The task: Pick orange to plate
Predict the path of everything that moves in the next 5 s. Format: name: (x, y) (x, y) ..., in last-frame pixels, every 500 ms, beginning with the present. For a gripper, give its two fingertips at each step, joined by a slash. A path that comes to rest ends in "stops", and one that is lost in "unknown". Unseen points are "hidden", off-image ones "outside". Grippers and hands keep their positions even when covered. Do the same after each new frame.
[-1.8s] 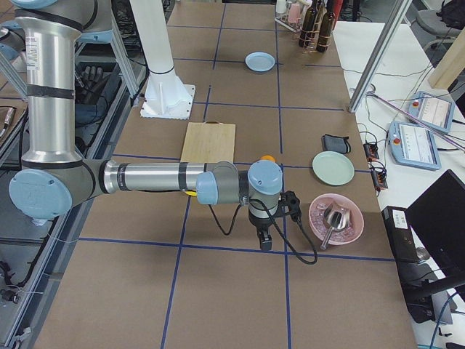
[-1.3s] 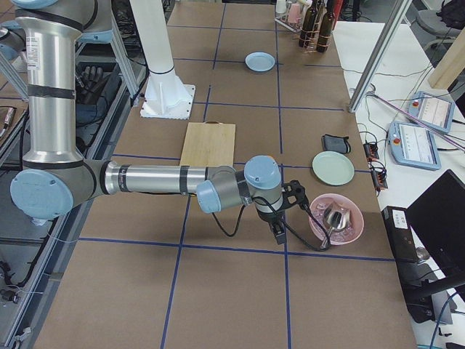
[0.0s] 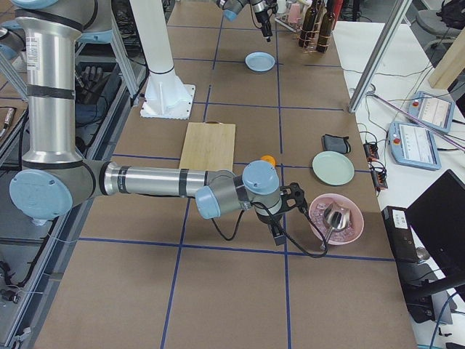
light blue plate: (260, 62) (260, 62) (260, 62) (262, 66) (265, 76) (268, 86) (264, 97) (263, 100) (261, 103) stops
robot's left gripper: (273, 35)/(270, 40) (267, 48)/(266, 52) (263, 53)/(262, 57) (262, 56)/(262, 57) (264, 57)/(263, 57) (270, 72)/(270, 72) (262, 92)/(262, 92) (260, 94)/(260, 95) (271, 64)/(268, 70) (281, 16)/(275, 22) outside
robot's right gripper: (271, 215)/(279, 240) (270, 216)/(278, 241) (269, 217)/(277, 241) (268, 217)/(276, 242) (267, 218)/(276, 242) (267, 218)/(275, 242) (267, 218)/(275, 242) (266, 218)/(274, 243) (271, 213)/(279, 237) (282, 188)/(290, 211) (281, 166)/(288, 186)

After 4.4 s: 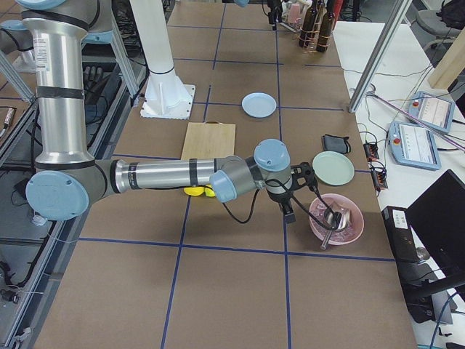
orange: hidden hidden hidden (267, 163) (267, 163) (267, 163) (268, 147) (267, 133) (265, 122) (262, 112) (260, 103)
robot's left gripper: (281, 27)/(275, 34) outside/(273, 0) outside stops
robot's right gripper: (280, 197)/(289, 220) (281, 171)/(288, 192) (276, 161)/(282, 179) (269, 154)/(274, 169) (266, 153)/(270, 167) (267, 157)/(271, 171) (268, 157)/(272, 168) (269, 122)/(271, 132) (268, 95)/(268, 103) (263, 100)/(263, 107) (262, 102)/(262, 109)

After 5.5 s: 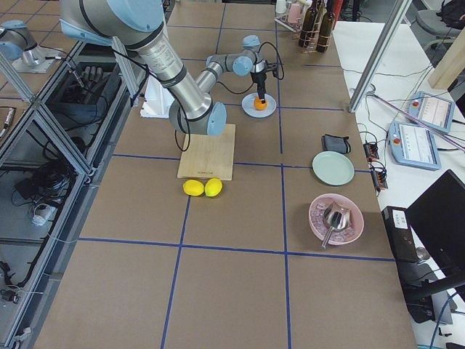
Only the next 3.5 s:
robot's right gripper: (267, 91)/(267, 101) (283, 97)/(287, 109) (290, 142)/(301, 157) (269, 194)/(275, 215) (247, 214)/(250, 239) (245, 217)/(248, 242) stops

